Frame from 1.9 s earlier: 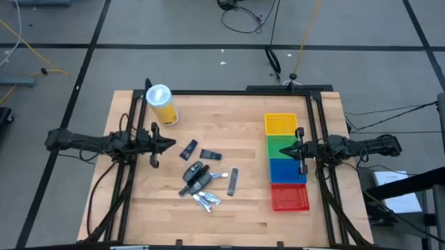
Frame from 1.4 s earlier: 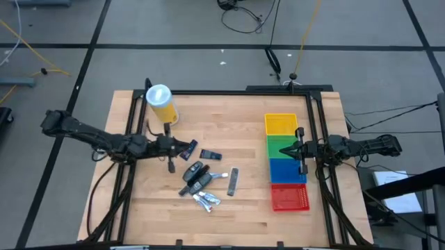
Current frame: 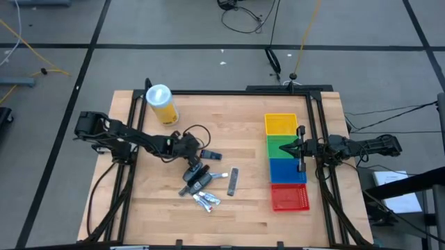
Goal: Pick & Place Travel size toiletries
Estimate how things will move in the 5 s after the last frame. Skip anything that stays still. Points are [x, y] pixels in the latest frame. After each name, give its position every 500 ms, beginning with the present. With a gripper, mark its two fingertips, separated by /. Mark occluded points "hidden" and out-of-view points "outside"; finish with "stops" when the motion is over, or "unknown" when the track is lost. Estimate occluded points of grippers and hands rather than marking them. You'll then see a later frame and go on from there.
navy tube: hidden hidden [235, 154] [240, 154] [242, 154] [254, 142] [271, 126] [277, 125] stops
robot's left gripper: [194, 145]/[197, 149] [223, 148]/[223, 150] [241, 153]/[241, 156] [243, 156]/[243, 158] [242, 154]/[242, 159] [233, 139]/[235, 156] [227, 152]/[230, 169] [228, 159]/[229, 176] [228, 160]/[229, 177] [210, 148]/[214, 164] [194, 139]/[202, 152]
robot's right gripper: [278, 149]/[278, 149] [277, 147]/[277, 146] [259, 154]/[260, 144] [242, 159]/[242, 148] [242, 157]/[242, 151] [253, 144]/[255, 139] [282, 126]/[285, 121] [278, 125]/[280, 121] [282, 117]/[289, 110] [250, 147]/[252, 139] [226, 180]/[225, 171]

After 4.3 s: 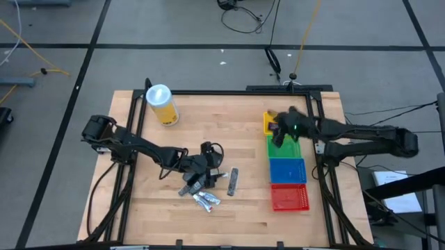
small white toothpaste tube: [218, 176] [218, 176] [218, 176] [218, 176] [234, 167] [273, 151] hidden hidden [285, 149] stops
flat gray packet: [233, 182] [233, 182] hidden hidden [233, 182] [233, 182] [233, 182] [233, 182] [233, 182] [233, 175] [233, 169]
robot's left gripper: [223, 155]/[225, 172] [194, 139]/[201, 153] [200, 138]/[207, 152] [200, 136]/[208, 149] [200, 136]/[208, 149] [202, 138]/[209, 151] [203, 138]/[211, 151] [203, 138]/[211, 151] [215, 148]/[218, 163] [219, 166]/[216, 182] [225, 177]/[221, 191]
robot's right gripper: [265, 129]/[269, 121] [235, 175]/[235, 167] [219, 180]/[218, 170] [221, 176]/[221, 173] [244, 162]/[244, 159] [285, 147]/[286, 145] [287, 148]/[288, 145] [273, 146]/[276, 140] [240, 178]/[239, 172] [232, 183]/[232, 180] [234, 160]/[235, 157]

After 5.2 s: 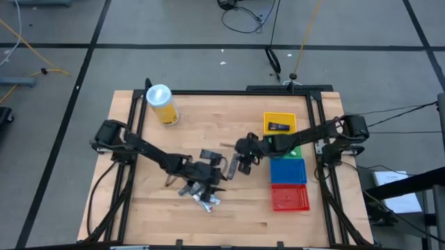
robot's left gripper: [229, 181]/[227, 190] [229, 180]/[228, 181] [227, 179]/[227, 180] [227, 177]/[227, 177] [227, 179]/[227, 180] [226, 179]/[226, 180] [227, 178]/[227, 179] [225, 177]/[225, 178] [219, 171]/[219, 172] [219, 168]/[219, 168] [216, 159]/[216, 159]
robot's right gripper: [235, 157]/[236, 152] [235, 154]/[238, 146] [234, 156]/[237, 150] [235, 162]/[237, 156] [239, 166]/[241, 161] [243, 164]/[246, 158] [240, 167]/[243, 161] [242, 164]/[242, 155] [239, 174]/[236, 163] [236, 173]/[235, 167] [230, 171]/[230, 171]

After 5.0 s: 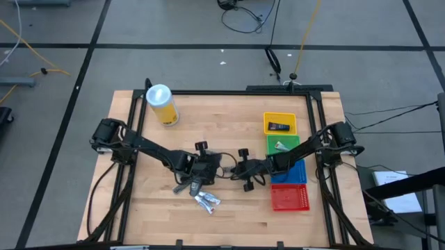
dark gray tube: [211, 155] [211, 155] [211, 155] [211, 155] [211, 155] [211, 155] [211, 155] [211, 155] [211, 155] [211, 155] [218, 159]
flat gray packet: [230, 170] [229, 169] [233, 167] [249, 167] [281, 174] [284, 174] [284, 174] hidden [284, 174] stops
robot's left gripper: [216, 159]/[216, 159] [222, 168]/[222, 170] [220, 158]/[219, 172] [209, 150]/[212, 164] [213, 151]/[216, 163] [214, 151]/[217, 164] [217, 149]/[221, 162] [204, 142]/[207, 154] [203, 144]/[208, 155] [201, 142]/[206, 153] [198, 140]/[203, 151]
robot's right gripper: [230, 171]/[230, 171] [228, 170]/[228, 170] [230, 168]/[230, 168] [246, 173]/[246, 173] [280, 172]/[280, 172] [277, 170]/[277, 169] [268, 175]/[269, 169] [239, 178]/[239, 171] [221, 168]/[222, 157] [212, 162]/[214, 150] [216, 160]/[216, 155]

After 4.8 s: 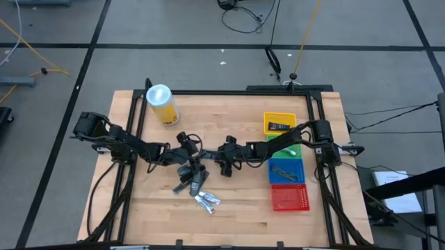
dark gray tube: [212, 155] [228, 166] [251, 181] [279, 199] [283, 201] [280, 198] [280, 197] [280, 197] [280, 198] [281, 197] [283, 196]
robot's left gripper: [201, 142]/[206, 153] [190, 136]/[197, 147] [192, 138]/[198, 150] [192, 117]/[201, 128] [189, 109]/[199, 118] [190, 112]/[200, 123] [190, 115]/[199, 125] stops
robot's right gripper: [214, 160]/[215, 152] [225, 166]/[225, 160] [277, 190]/[278, 183] [290, 207]/[291, 202] [292, 204]/[293, 200] [289, 202]/[293, 195] [285, 207]/[285, 201] [284, 208]/[283, 203] [286, 211]/[283, 200] [285, 207]/[281, 196] [285, 201]/[284, 196]

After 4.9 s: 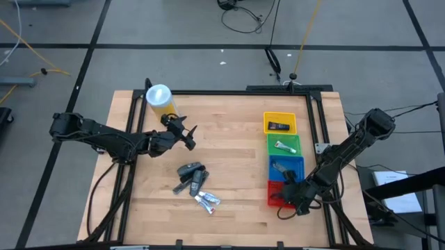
dark gray tube: [282, 195] [284, 198] [273, 144] hidden hidden [279, 122] stops
robot's left gripper: [188, 117]/[197, 125] [190, 118]/[199, 127] [191, 117]/[200, 126] [191, 116]/[200, 126] [186, 107]/[196, 116] [193, 114]/[201, 123] [199, 129]/[205, 140] [190, 153]/[191, 166] [183, 159]/[184, 171] [187, 158]/[188, 171] [188, 162]/[188, 174]
robot's right gripper: [285, 202]/[283, 195] [287, 202]/[286, 199] [270, 145]/[271, 142] [278, 125]/[279, 122] [280, 130]/[281, 127] [279, 118]/[283, 110] [246, 152]/[248, 145] [238, 173]/[239, 167] stops

